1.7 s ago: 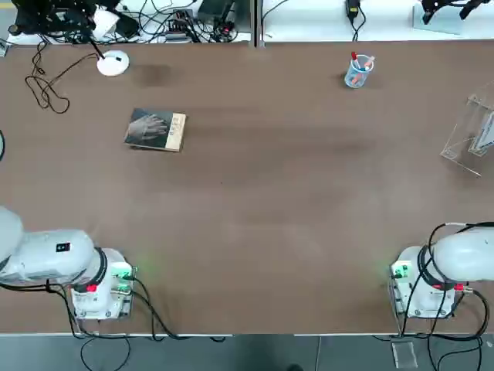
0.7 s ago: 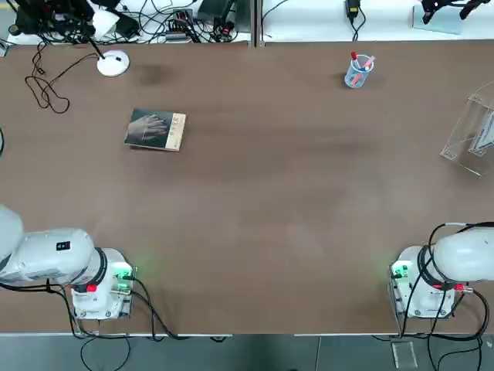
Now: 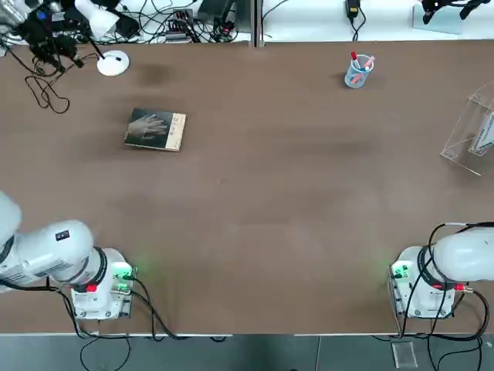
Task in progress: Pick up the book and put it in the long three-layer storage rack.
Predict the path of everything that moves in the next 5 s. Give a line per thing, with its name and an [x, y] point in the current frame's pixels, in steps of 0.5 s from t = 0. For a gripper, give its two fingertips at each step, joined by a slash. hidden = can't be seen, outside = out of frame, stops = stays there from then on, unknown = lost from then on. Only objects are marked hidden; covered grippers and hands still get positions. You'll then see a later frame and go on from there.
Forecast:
left gripper: [82, 66]/[63, 72] [89, 82]/[73, 87] [97, 98]/[83, 102] [106, 106]/[94, 111] [113, 105]/[104, 112] [119, 103]/[112, 111] [125, 103]/[118, 112] [129, 106]/[123, 115] [131, 107]/[127, 116] [135, 107]/[131, 116] [139, 107]/[135, 117]

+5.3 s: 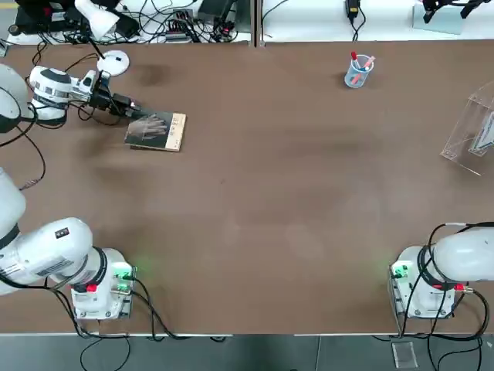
dark book with hand cover: [155, 130] [155, 130] [155, 130] [155, 130] [157, 131] [158, 131] [160, 131] [162, 132] [161, 131] [161, 129] [167, 119]
left gripper: [141, 108]/[137, 117] [142, 109]/[138, 118] [143, 111]/[139, 119] [144, 113]/[140, 119] [144, 115]/[142, 119] [145, 116]/[143, 120] [145, 117]/[143, 120] [146, 117]/[144, 121] [145, 116]/[144, 119] [145, 111]/[144, 115] [150, 100]/[149, 104]

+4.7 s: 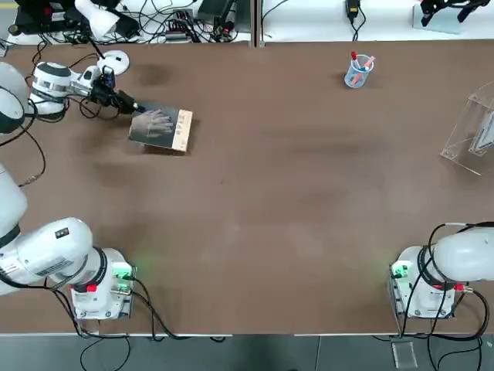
dark book with hand cover: [161, 128] [171, 114] [181, 98] [198, 79] [216, 68] [237, 65] [262, 66] [287, 68] [306, 78] [313, 78] [320, 77]
left gripper: [145, 109]/[144, 113] [154, 94]/[152, 98] [163, 78]/[162, 82] [179, 59]/[177, 63] [195, 49]/[194, 53] [214, 47]/[213, 51] [239, 49]/[237, 53] [262, 53]/[262, 57] [281, 62]/[280, 66] [288, 62]/[287, 66] [295, 62]/[294, 66]
right gripper: [424, 26]/[460, 22] [423, 25]/[460, 21] [422, 25]/[458, 21] [417, 26]/[453, 22] [410, 25]/[445, 22] [398, 26]/[430, 23] [386, 27]/[415, 28] [376, 27]/[402, 33] [375, 24]/[395, 39] [379, 28]/[393, 47] [383, 32]/[391, 55]

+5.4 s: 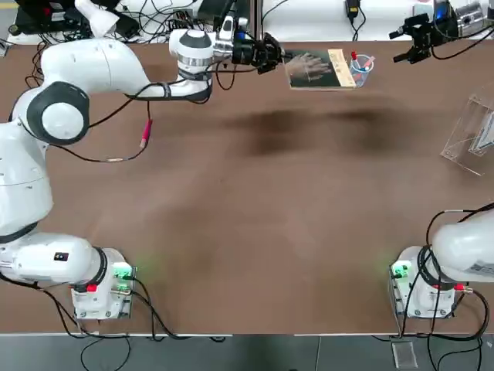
right gripper: [389, 36]/[394, 60] [383, 36]/[383, 62] [377, 42]/[375, 69] [369, 43]/[368, 71] [360, 44]/[362, 72] [352, 46]/[355, 74] [346, 49]/[353, 78] [339, 54]/[349, 84] [339, 56]/[347, 86] [338, 60]/[341, 88] [334, 66]/[335, 89]

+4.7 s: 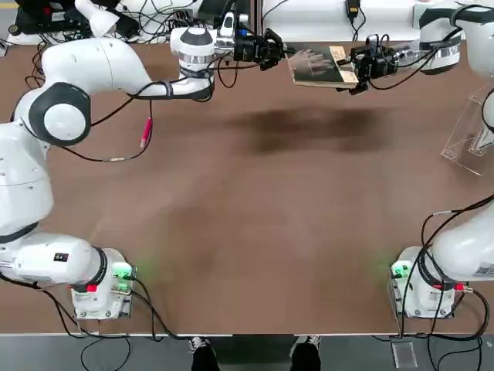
dark book with hand cover: [321, 66] [321, 66] [321, 67] [325, 66] [334, 66] [355, 68] [380, 68] [400, 72] [418, 77] [438, 87] [457, 91]
left gripper: [296, 51]/[295, 55] [296, 51]/[295, 55] [296, 51]/[295, 55] [296, 49]/[295, 56] [296, 44]/[293, 59] [293, 39]/[287, 60] [288, 43]/[278, 61] [275, 48]/[261, 62] [262, 53]/[244, 63] [244, 53]/[222, 59] [233, 55]/[209, 59]
right gripper: [337, 63]/[337, 90] [333, 68]/[333, 89] [330, 71]/[332, 82] [334, 70]/[336, 77] [344, 68]/[345, 75] [366, 66]/[367, 72] [392, 65]/[394, 70] [411, 67]/[414, 71] [429, 70]/[432, 73] [447, 77]/[451, 81] [465, 79]/[470, 84]

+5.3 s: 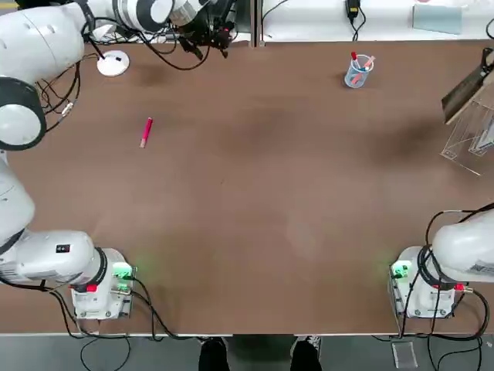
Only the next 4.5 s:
dark book with hand cover: [469, 93] [480, 98] [484, 103] [487, 107] [489, 111] stops
left gripper: [226, 56]/[201, 59] [202, 57]/[176, 58] [173, 54]/[146, 51] [148, 46]/[121, 43] [131, 38]/[105, 40] [131, 36]/[104, 37] [127, 37]/[97, 39] [118, 37]/[89, 40] [105, 35]/[79, 41] [103, 36]/[76, 42]
right gripper: [476, 80]/[481, 85] [487, 84]/[492, 89] outside outside outside outside outside outside outside outside

